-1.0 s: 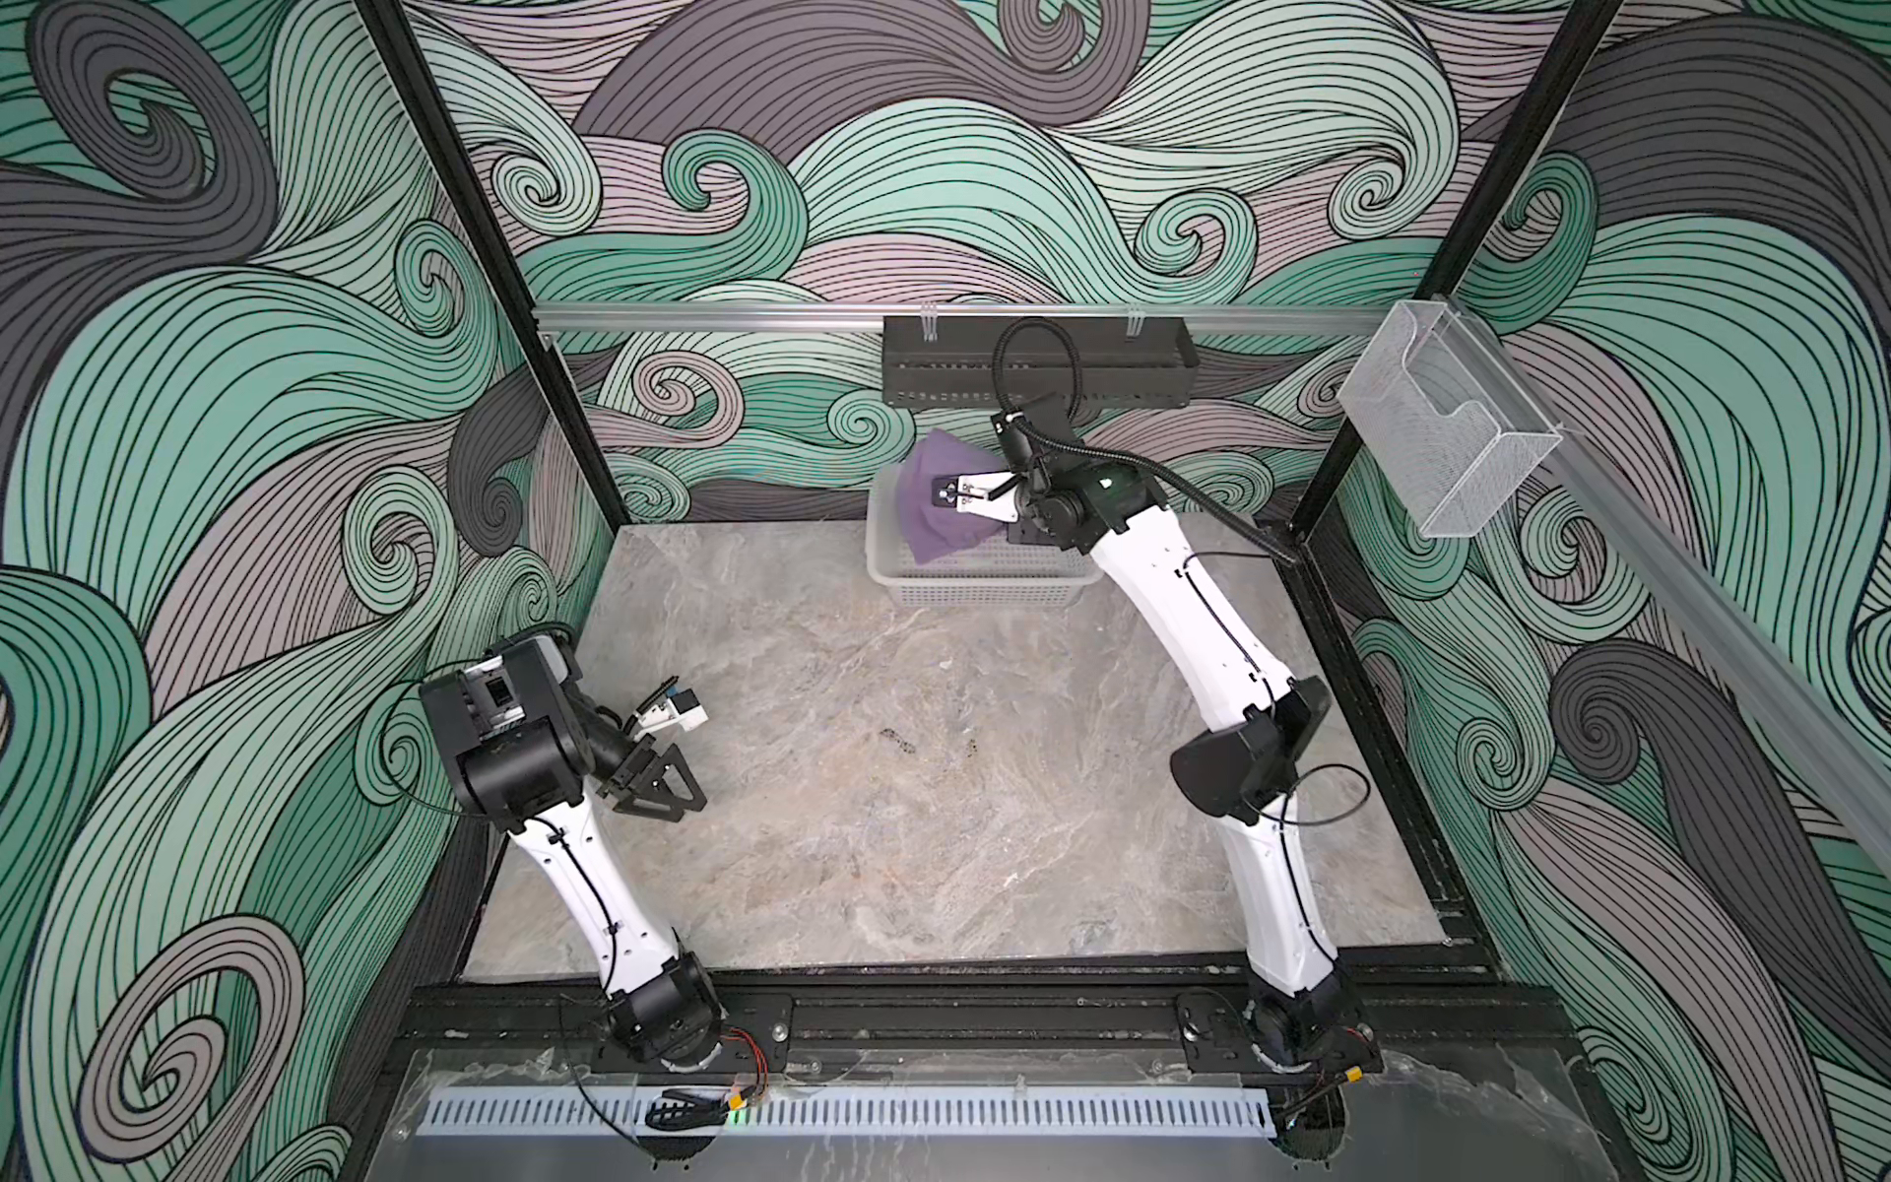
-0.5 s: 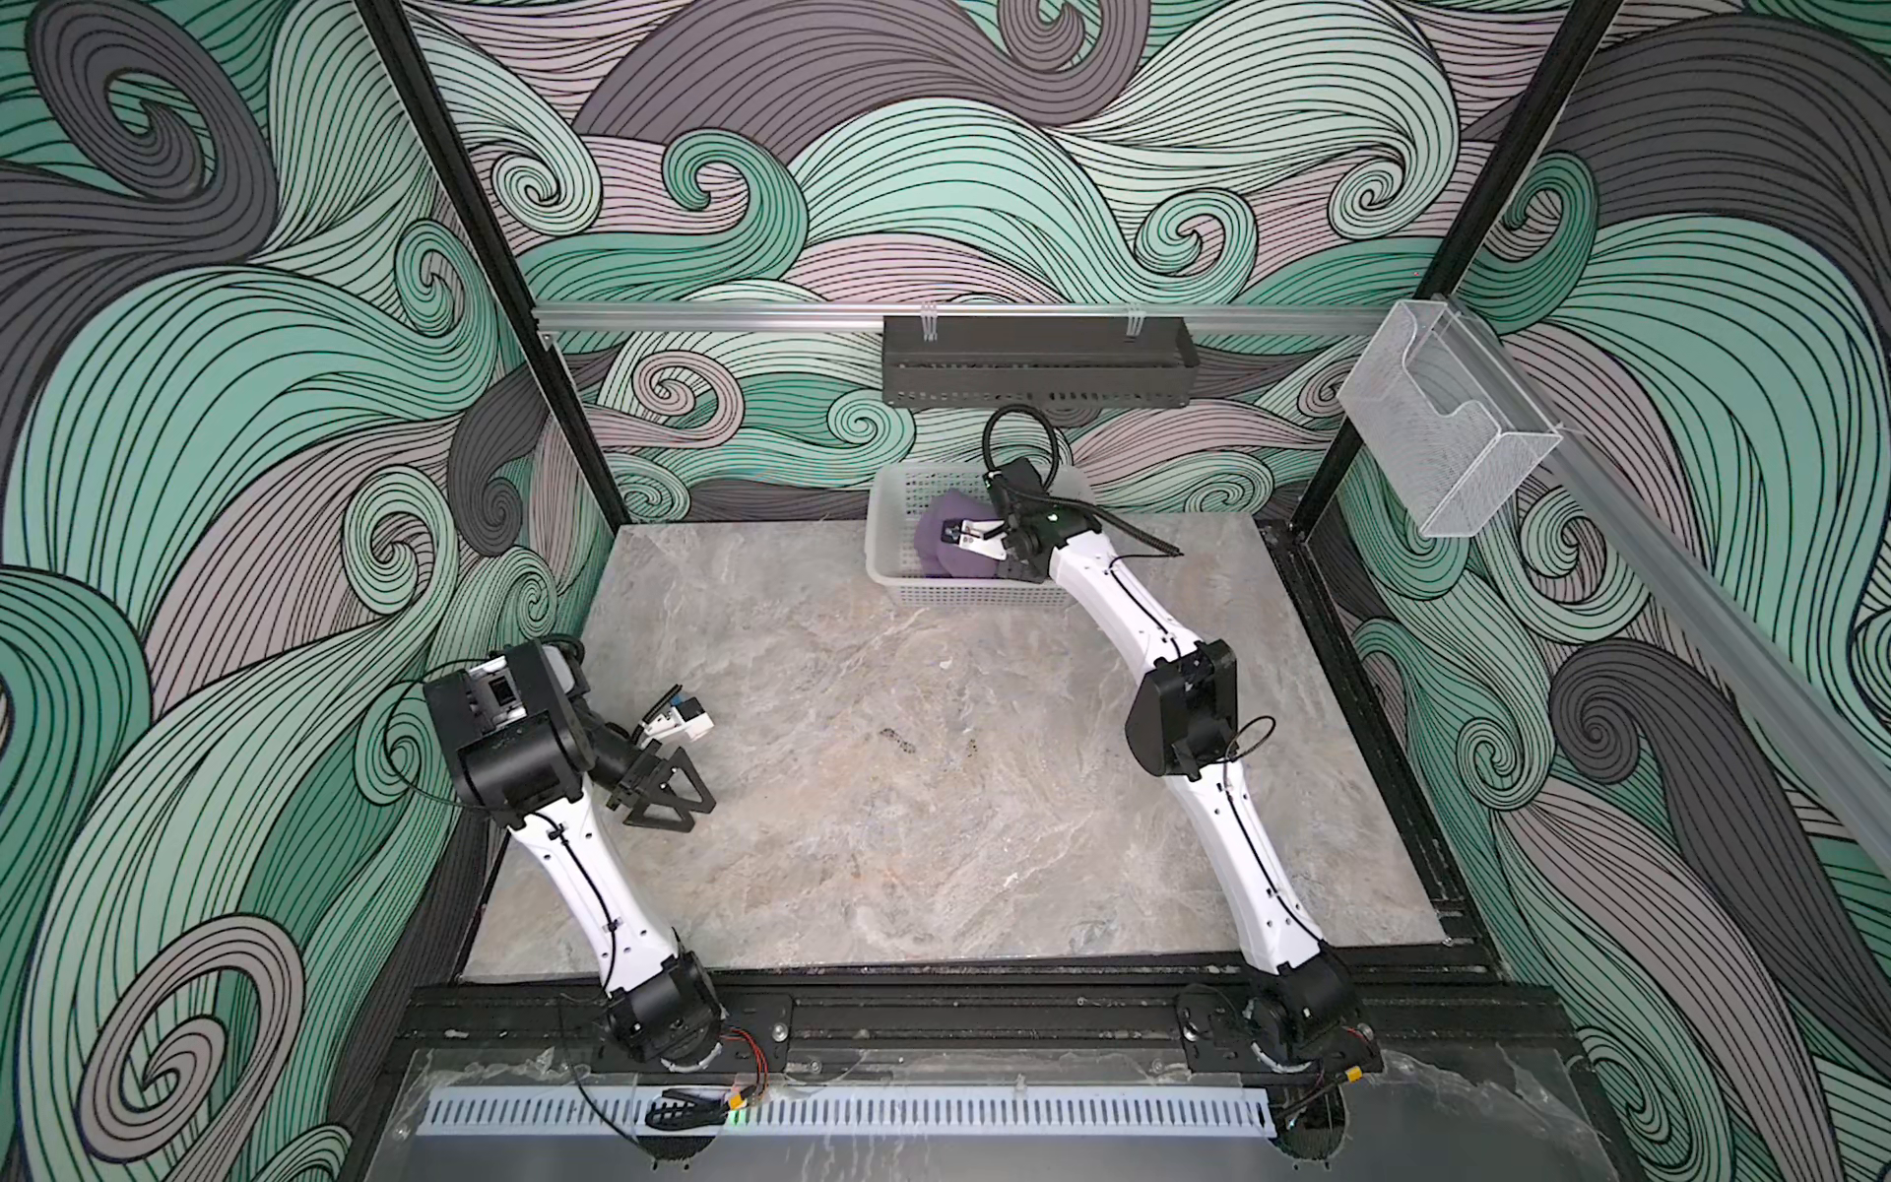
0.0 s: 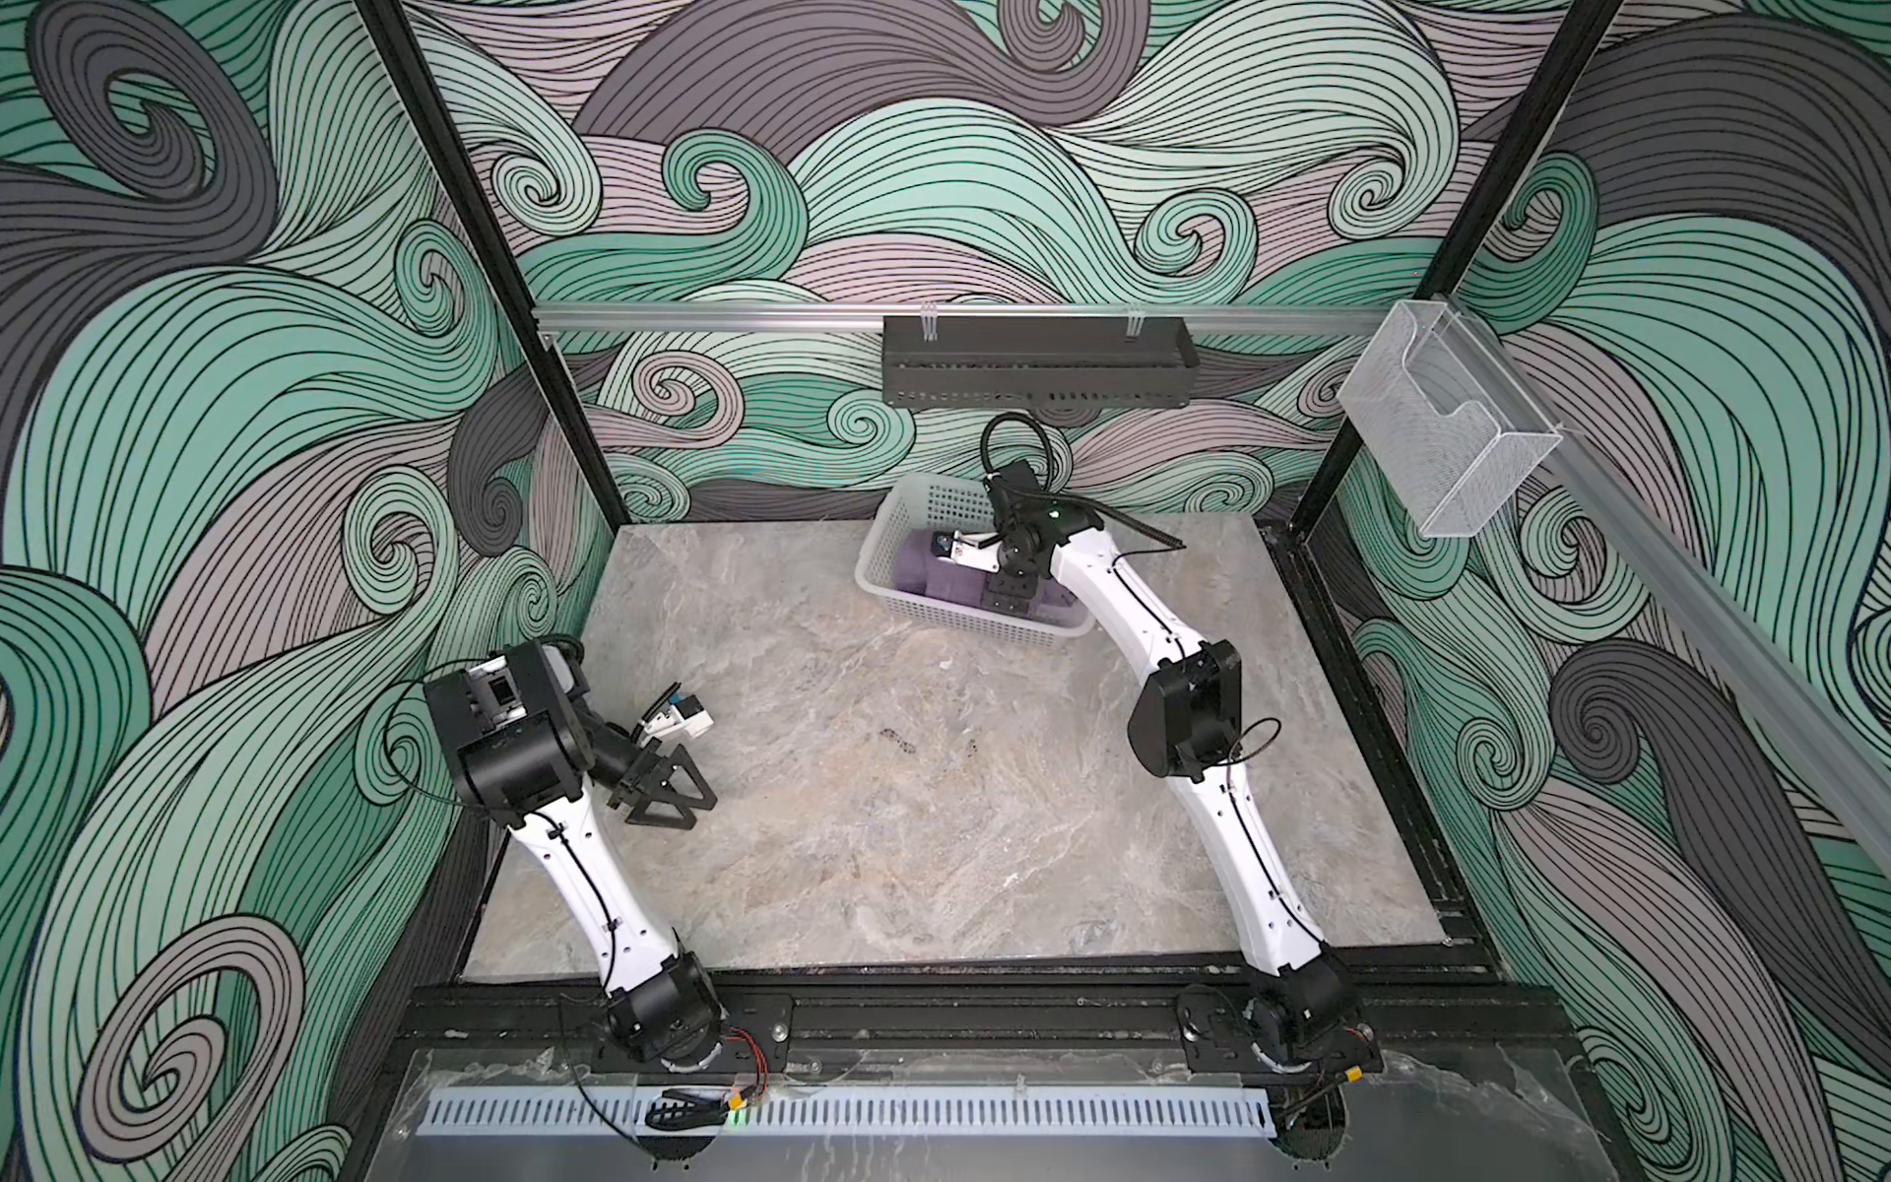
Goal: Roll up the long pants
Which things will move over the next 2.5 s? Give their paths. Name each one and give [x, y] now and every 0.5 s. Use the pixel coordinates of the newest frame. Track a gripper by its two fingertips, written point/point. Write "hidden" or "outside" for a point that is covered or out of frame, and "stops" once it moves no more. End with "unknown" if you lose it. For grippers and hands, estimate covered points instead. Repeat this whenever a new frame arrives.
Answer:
robot's left gripper: [694, 824]/[712, 805] [694, 759]/[715, 744] [708, 727]/[768, 716] [702, 710]/[772, 703] [679, 680]/[752, 669] [680, 685]/[753, 674]
robot's right gripper: [996, 597]/[1005, 536] [980, 560]/[1009, 501] [1078, 689]/[1140, 648] [1153, 690]/[1228, 670] [1151, 693]/[1217, 678] [1164, 674]/[1234, 670]

